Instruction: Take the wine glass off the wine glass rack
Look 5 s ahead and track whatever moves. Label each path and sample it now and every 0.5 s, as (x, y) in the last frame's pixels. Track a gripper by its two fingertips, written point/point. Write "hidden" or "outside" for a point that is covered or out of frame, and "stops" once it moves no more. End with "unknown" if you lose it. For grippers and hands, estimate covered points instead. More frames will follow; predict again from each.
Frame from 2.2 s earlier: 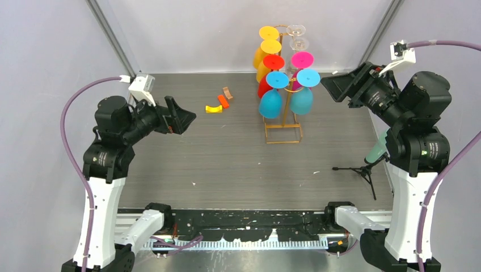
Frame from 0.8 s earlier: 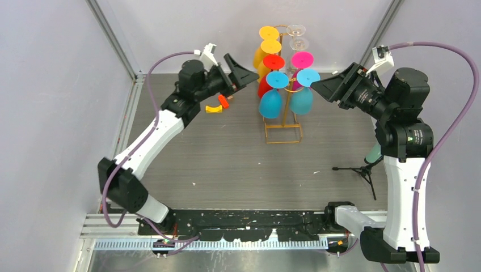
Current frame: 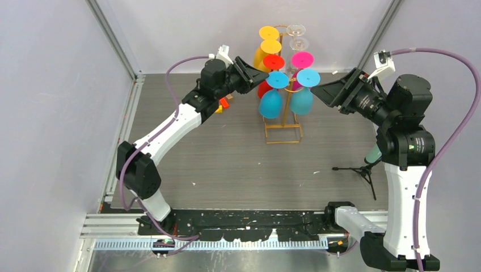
blue wine glass: (273, 97) (272, 96) (271, 95) (268, 94) (263, 92) (251, 89) (238, 86) (232, 89) (232, 90) (235, 85) (233, 86)
robot's left gripper: (263, 78)/(267, 74) (269, 76)/(270, 75) (268, 76)/(268, 75) (260, 74)/(260, 73) (257, 72)/(258, 72) (253, 70)/(253, 69) (225, 71)/(225, 70) (206, 75)/(206, 74) (204, 76)/(203, 76) (200, 69)/(199, 68) (203, 69)/(202, 69)
robot's right gripper: (313, 88)/(322, 91) (312, 88)/(321, 92) (312, 88)/(321, 92) (312, 88)/(321, 91) (313, 87)/(321, 91) (312, 87)/(322, 91) (287, 92)/(295, 93) (265, 105)/(273, 110) (264, 95)/(264, 100) (261, 93)/(259, 99) (262, 92)/(259, 96)

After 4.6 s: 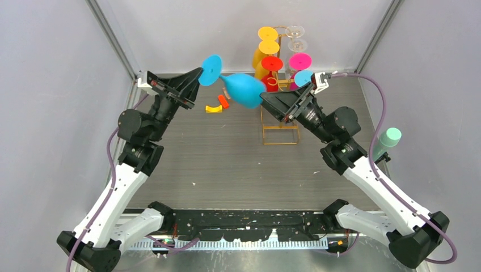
blue wine glass: (235, 85) (233, 86) (232, 86) (242, 89) (248, 92) (257, 116) (284, 144) (309, 158) (318, 164) (322, 166) (322, 166)
robot's left gripper: (201, 69)/(201, 69) (203, 69)/(202, 69) (197, 70)/(197, 70) (203, 72)/(203, 72) (214, 81)/(196, 67) (208, 118)/(213, 112) (189, 143)/(209, 142) (186, 136)/(207, 135) (187, 129)/(207, 129) (187, 130)/(208, 129) (197, 123)/(218, 122)
robot's right gripper: (261, 94)/(260, 100) (260, 92)/(257, 96) (267, 92)/(266, 97) (257, 94)/(254, 95) (263, 95)/(263, 95) (260, 108)/(260, 108) (282, 146)/(282, 146) (300, 158)/(301, 158) (311, 162)/(312, 162) (312, 155)/(323, 158) (301, 130)/(310, 134)

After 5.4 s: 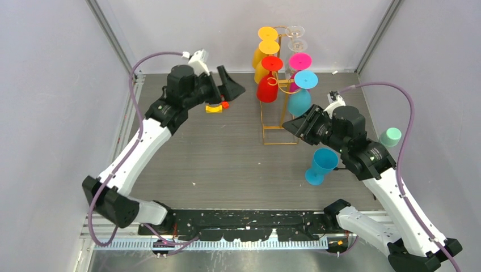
red wine glass: (269, 80) (269, 80) (269, 80) (269, 80) (268, 77) (265, 75) (261, 74) (256, 73) (255, 72) (243, 77) (236, 102)
robot's left gripper: (226, 92)/(244, 89) (248, 72)/(263, 65) (258, 63)/(266, 55) (263, 65)/(265, 59) (263, 62)/(264, 61) (262, 61)/(262, 61) (257, 57)/(257, 57) (251, 57)/(251, 56) (251, 55)/(252, 54) (240, 60)/(240, 59) (220, 85)/(220, 84)
robot's right gripper: (284, 125)/(291, 128) (287, 123)/(293, 128) (292, 125)/(298, 129) (296, 126)/(301, 131) (298, 127)/(304, 131) (298, 127)/(304, 131) (298, 126)/(306, 132) (298, 126)/(308, 133) (299, 127)/(308, 133) (298, 126)/(308, 133) (281, 125)/(290, 132)

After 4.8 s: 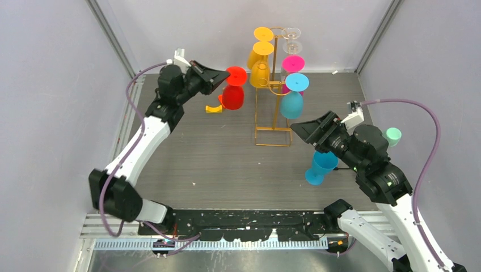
red wine glass: (234, 89) (238, 115) (240, 116) (237, 118) (237, 121) (244, 120) (261, 133) (287, 158) (295, 164) (294, 167) (293, 169)
robot's left gripper: (228, 73)/(228, 73) (222, 100)/(222, 100) (216, 100)/(216, 100) (208, 103)/(208, 103) (205, 108)/(205, 108) (211, 122)/(198, 106) (191, 134)/(197, 122) (180, 134)/(200, 127) (185, 135)/(205, 130) stops
robot's right gripper: (291, 125)/(301, 131) (268, 133)/(275, 141) (260, 135)/(263, 140) (259, 130)/(258, 131) (249, 131)/(249, 131) (252, 126)/(252, 126) (263, 138)/(263, 138) (285, 162)/(286, 162) (288, 169)/(288, 169) (288, 172)/(288, 172) (282, 171)/(293, 167)

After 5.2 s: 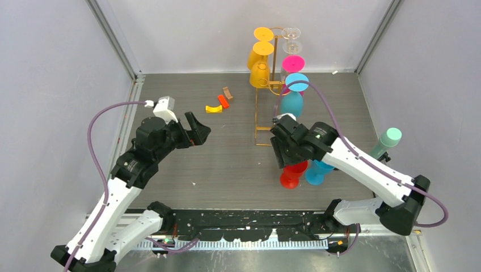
yellow wine glass: (261, 66) (261, 66) (261, 66) (261, 66) (261, 66) (261, 66) (257, 65) (250, 64) (236, 71) (226, 90) (228, 101)
robot's left gripper: (188, 131)/(209, 128) (216, 88)/(235, 81) (242, 50)/(256, 41) (251, 50)/(256, 45) (250, 47)/(253, 43) (254, 46)/(255, 45) (252, 41)/(252, 41) (241, 43)/(241, 42) (219, 56)/(219, 55) (205, 76)/(204, 76) (197, 82)/(197, 81)
robot's right gripper: (281, 164)/(293, 160) (276, 128)/(289, 128) (274, 131)/(286, 132) (276, 132)/(287, 133) (273, 135)/(283, 137) (272, 138)/(281, 139) (271, 140)/(281, 140) (272, 139)/(282, 140) (272, 139)/(287, 140) (263, 137)/(277, 138) (250, 120)/(260, 124)

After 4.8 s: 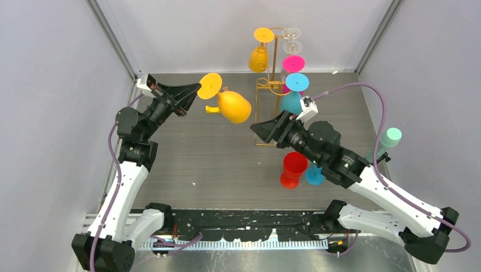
yellow wine glass: (227, 101) (229, 102) (231, 103) (233, 104) (250, 132) (266, 152) (267, 163) (268, 169) stops
robot's left gripper: (199, 84)/(199, 84) (197, 83)/(197, 82) (194, 83)/(194, 82) (200, 92)/(184, 78) (180, 117)/(190, 108) (168, 134)/(188, 127) (166, 134)/(188, 129) (172, 134)/(192, 130) (174, 133)/(194, 128) stops
robot's right gripper: (252, 126)/(264, 129) (248, 116)/(256, 120) (236, 112)/(240, 113) (239, 113)/(239, 113) (250, 128)/(250, 128) (260, 158)/(260, 158) (263, 172)/(264, 172) (264, 179)/(264, 179) (264, 180)/(268, 176) (261, 175)/(263, 173) (257, 172)/(263, 167)

